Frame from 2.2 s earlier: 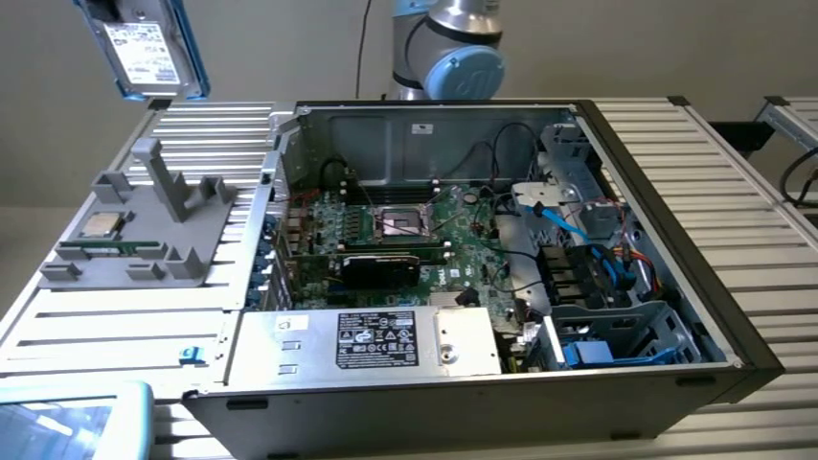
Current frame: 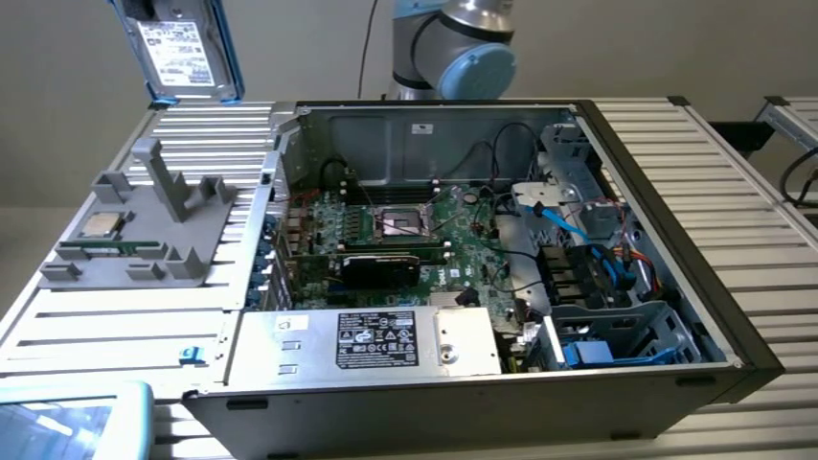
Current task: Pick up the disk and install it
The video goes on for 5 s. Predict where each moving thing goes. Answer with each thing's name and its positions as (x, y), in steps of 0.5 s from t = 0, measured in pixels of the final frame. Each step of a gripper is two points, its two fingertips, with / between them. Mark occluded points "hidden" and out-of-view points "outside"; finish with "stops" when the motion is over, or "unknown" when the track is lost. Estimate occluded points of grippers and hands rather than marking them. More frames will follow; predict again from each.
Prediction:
hard disk in blue caddy: (174, 38) (187, 41) (199, 43) (212, 46) (225, 48) (238, 51) (251, 53) (263, 56) (276, 59) (289, 61) (304, 65)
gripper: (154, 13)/(143, 23) (167, 15)/(157, 25) (180, 18)/(170, 28) (194, 20)/(184, 31) (207, 23)/(198, 33) (219, 25)/(211, 36) (230, 28)/(221, 39) (240, 30)/(232, 42) (253, 33)/(246, 45) (267, 36)/(260, 49) (281, 39)/(275, 52)

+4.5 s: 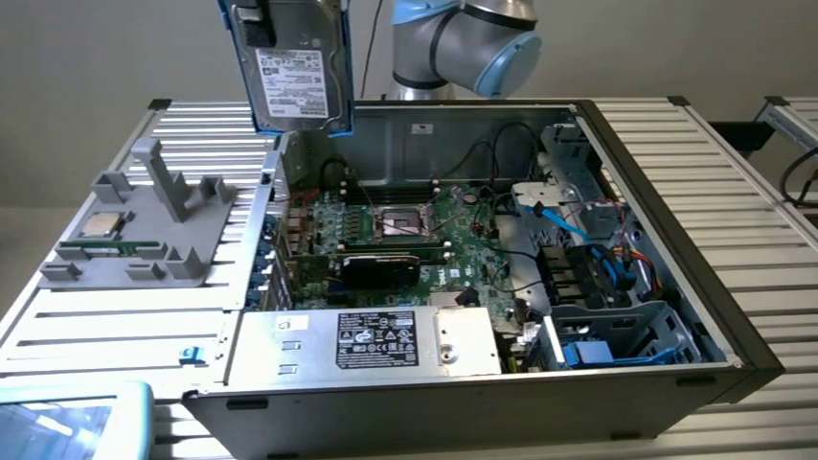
hard disk in blue caddy: (289, 61) (304, 65) (318, 68) (333, 72) (348, 75) (362, 79) (377, 83) (393, 88) (410, 93) (436, 99) (463, 102)
gripper: (267, 36)/(260, 49) (281, 39)/(275, 52) (296, 43)/(291, 56) (309, 46)/(304, 60) (322, 50)/(318, 64) (336, 54)/(332, 68) (349, 57)/(346, 73) (363, 62)/(361, 77) (379, 67)/(377, 83) (399, 72)/(399, 90) (426, 75)/(427, 93)

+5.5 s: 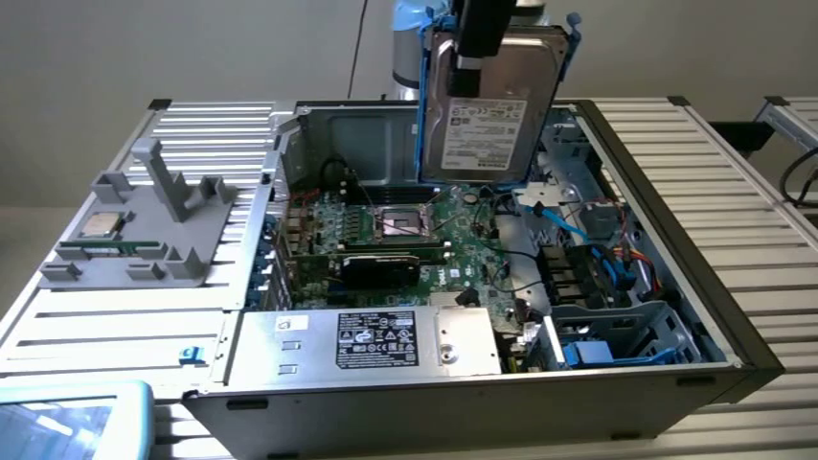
hard disk in blue caddy: (492, 105) (520, 107) (547, 109) (575, 111) (595, 112) (608, 113) (615, 115) (616, 115) (616, 114) (617, 111) (625, 106)
gripper: (453, 77)/(456, 95) (481, 79)/(485, 97) (509, 80)/(515, 98) (537, 82)/(545, 100) (564, 83)/(573, 101) (574, 83)/(584, 102) (583, 84)/(593, 102) (583, 84)/(593, 102) (583, 84)/(593, 102) (583, 84)/(594, 102) (589, 72)/(600, 90)

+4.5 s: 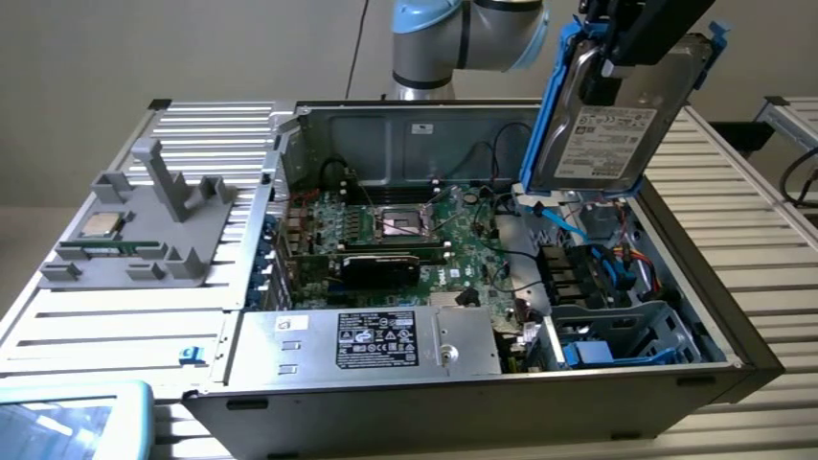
hard disk in blue caddy: (617, 111) (625, 106) (632, 103) (640, 107) (648, 112) (656, 117) (667, 123) (676, 133) (684, 142) (691, 152) (698, 162)
gripper: (583, 84)/(594, 102) (589, 72)/(600, 90) (596, 72)/(607, 90) (603, 75)/(615, 94) (609, 81)/(623, 101) (616, 86)/(630, 107) (622, 92)/(637, 114) (629, 100)/(646, 123) (637, 109)/(654, 132) (644, 118)/(663, 143) (653, 131)/(673, 157)

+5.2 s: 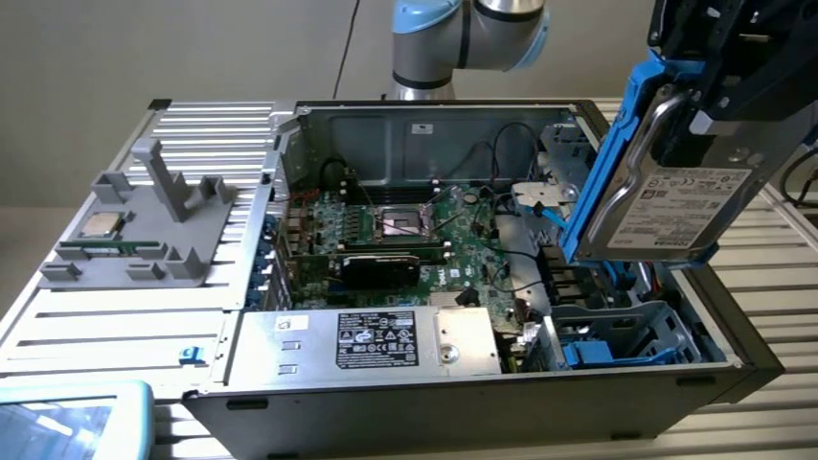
hard disk in blue caddy: (700, 166) (702, 175) (704, 185) (704, 197) (700, 213) (695, 228) (688, 238) (682, 248) (678, 254) stops
gripper: (654, 132)/(674, 159) (655, 133)/(674, 159) (660, 145)/(680, 173) (660, 164)/(681, 193) (659, 180)/(679, 210) (660, 196)/(680, 227) (656, 208)/(675, 239) (651, 218)/(669, 250) (646, 226)/(664, 257) stops

